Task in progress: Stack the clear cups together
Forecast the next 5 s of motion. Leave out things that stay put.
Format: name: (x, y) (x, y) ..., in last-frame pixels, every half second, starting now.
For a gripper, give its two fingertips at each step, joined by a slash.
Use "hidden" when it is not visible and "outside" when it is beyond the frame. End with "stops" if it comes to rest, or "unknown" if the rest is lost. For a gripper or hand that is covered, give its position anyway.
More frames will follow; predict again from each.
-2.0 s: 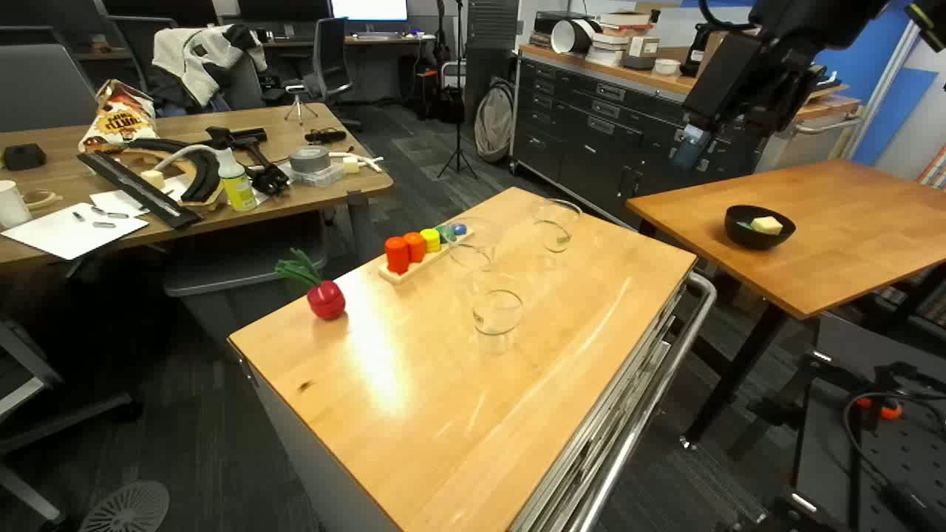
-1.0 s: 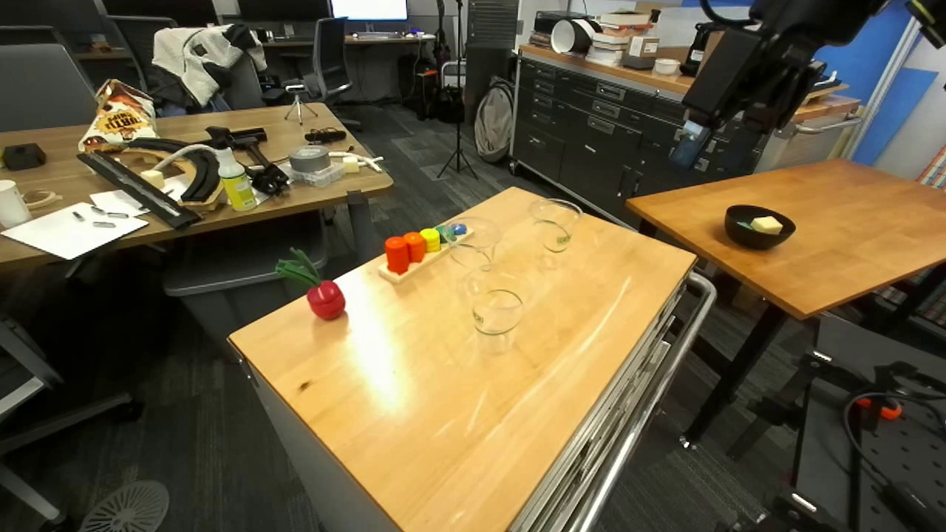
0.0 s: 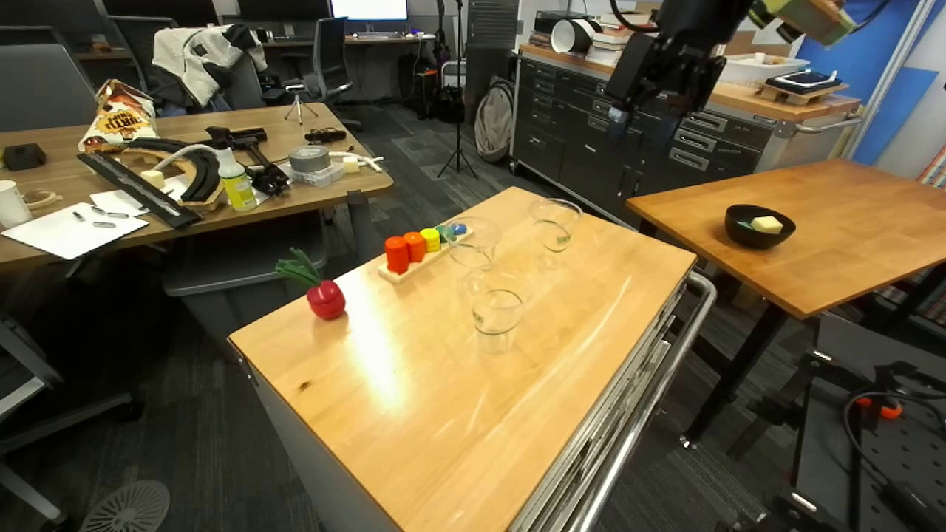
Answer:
clear plastic cup: (553, 233) (553, 233) (553, 233) (549, 234) (542, 231) (536, 219) (499, 188) (464, 163) (473, 187) (482, 212) (484, 238)
gripper: (656, 149)/(613, 149) (613, 191)/(573, 198) (601, 211)/(564, 221) (587, 226)/(567, 231) (559, 216)/(556, 216) (555, 210)/(553, 210) (516, 147)/(514, 146) (488, 152)/(484, 152) (489, 178)/(486, 178) (503, 192)/(500, 192) (512, 220)/(498, 219)

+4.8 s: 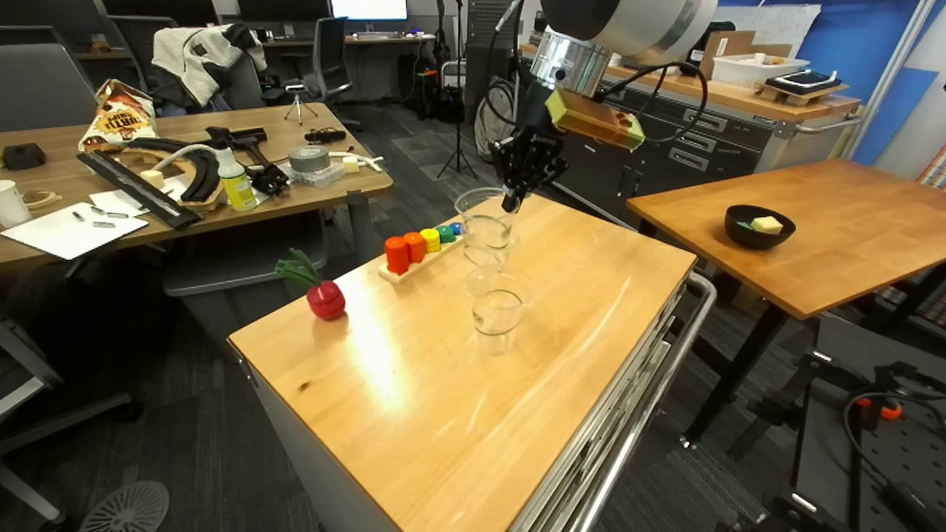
clear plastic cup: (486, 228) (482, 253) (482, 253) (482, 253) (482, 253) (476, 256) (473, 256) (480, 245) (473, 191) (480, 170) (508, 201)
clear plastic cup: (483, 256) (482, 259) (482, 259) (482, 259) (482, 259) (476, 262) (473, 262) (480, 251) (473, 198) (480, 178) (506, 209)
gripper: (510, 213)/(506, 212) (513, 218)/(483, 215) (538, 204)/(495, 206) (548, 226)/(505, 231) (544, 239)/(500, 245) (508, 258)/(484, 260) (496, 258)/(493, 258) (505, 248)/(502, 248) (499, 195)/(496, 194) (506, 169)/(502, 169) (542, 200)/(538, 200)

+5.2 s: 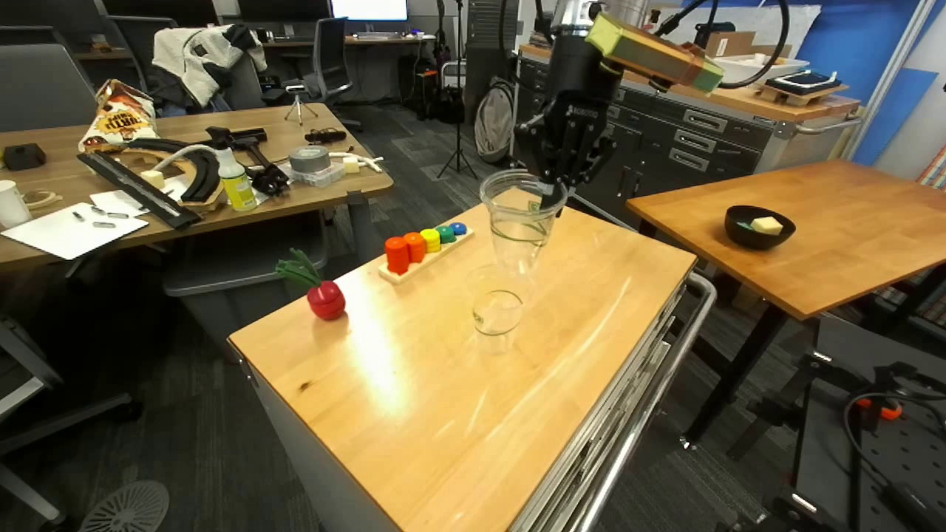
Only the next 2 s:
clear plastic cup: (520, 219) (523, 246) (520, 262) (508, 281) (498, 299)
clear plastic cup: (519, 226) (522, 254) (519, 269) (508, 288) (498, 304)
gripper: (551, 217)/(547, 217) (553, 244)/(550, 244) (550, 256)/(547, 256) (551, 259)/(534, 261) (561, 243)/(523, 248)

